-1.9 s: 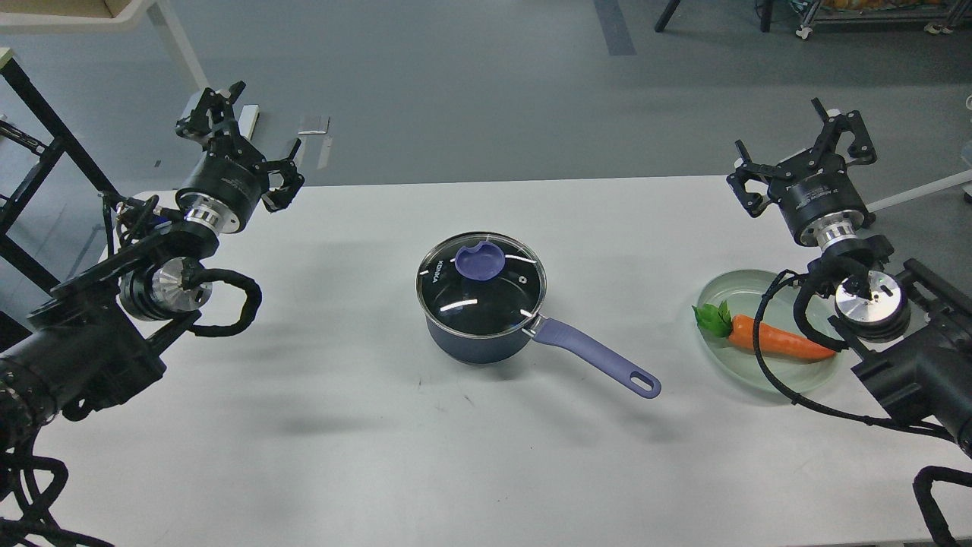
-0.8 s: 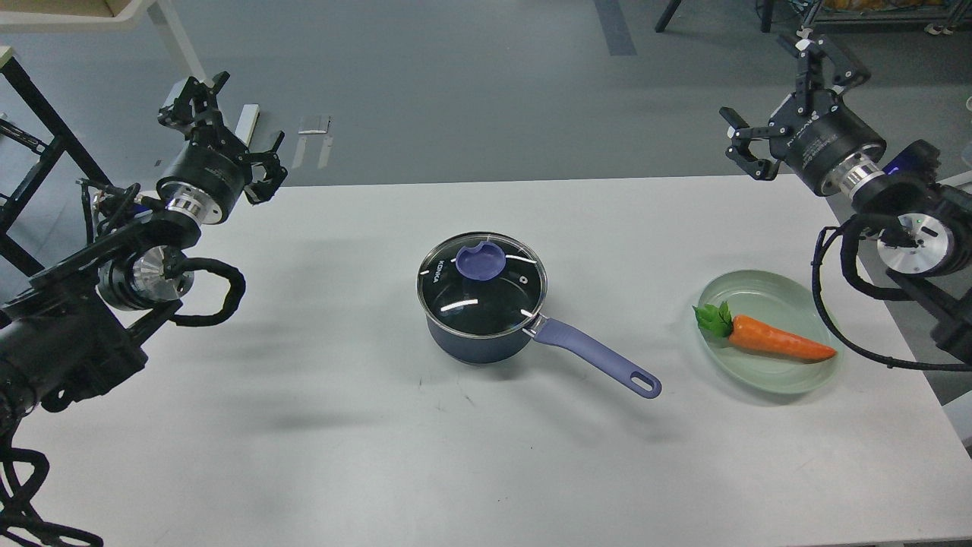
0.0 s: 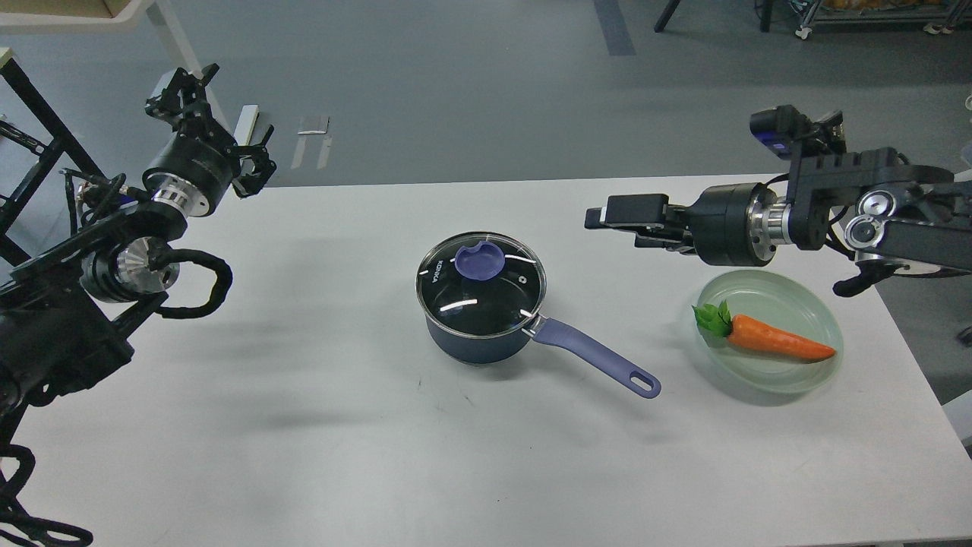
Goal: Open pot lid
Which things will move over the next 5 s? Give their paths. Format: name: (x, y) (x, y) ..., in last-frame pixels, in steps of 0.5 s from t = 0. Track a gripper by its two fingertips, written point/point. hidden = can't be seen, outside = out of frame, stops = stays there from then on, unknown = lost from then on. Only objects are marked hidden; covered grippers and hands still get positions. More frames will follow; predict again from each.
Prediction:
robot's left gripper: (209, 69)/(261, 123) (203, 66)/(255, 122) (193, 50)/(248, 107) (184, 40)/(240, 99) (182, 30)/(237, 91) outside/(349, 46) (493, 95)/(456, 108) (523, 234)/(487, 194) (506, 274)/(477, 225) (503, 278)/(477, 235) (498, 278)/(484, 253)
robot's right gripper: (583, 239)/(630, 250) (560, 372)/(599, 339) (580, 379)/(607, 352) (584, 371)/(603, 353) stops

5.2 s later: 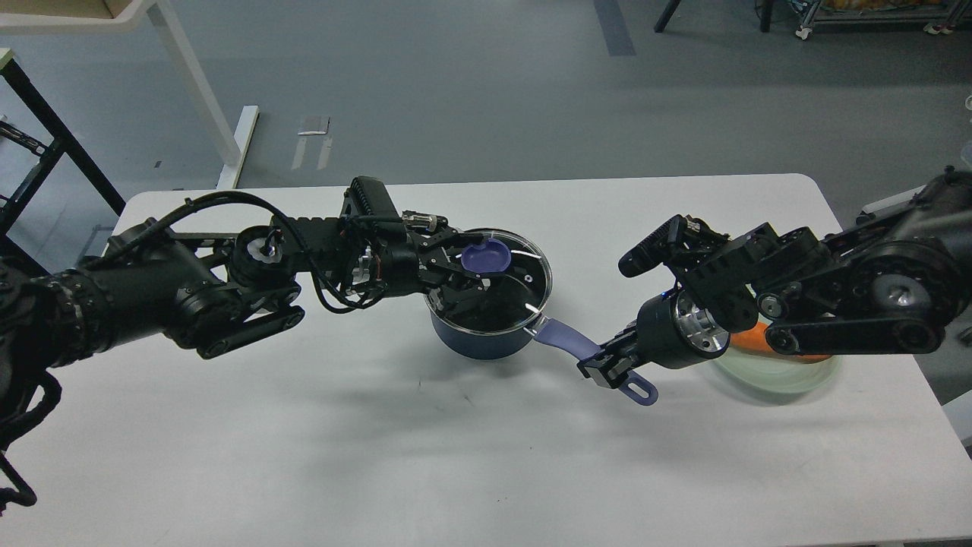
glass lid with blue knob: (488, 281) (451, 219) (305, 246) (243, 294) (234, 311) stops
robot's left gripper: (497, 277)/(484, 254) (457, 207)/(442, 185) (287, 237)/(267, 220) (236, 289)/(215, 273) (236, 302)/(213, 285) (241, 307)/(204, 280) (246, 302)/(201, 271) (213, 188)/(159, 186) (181, 54)/(168, 104) (196, 33)/(219, 97) (205, 41)/(245, 103)
robot's right gripper: (583, 367)/(596, 355) (584, 366)/(597, 354) (583, 365)/(596, 354) (583, 364)/(596, 352) (584, 364)/(597, 353) (582, 365)/(596, 352) (578, 370)/(607, 345) (557, 324)/(602, 294) (599, 88)/(641, 107) outside/(700, 54) outside/(722, 55)

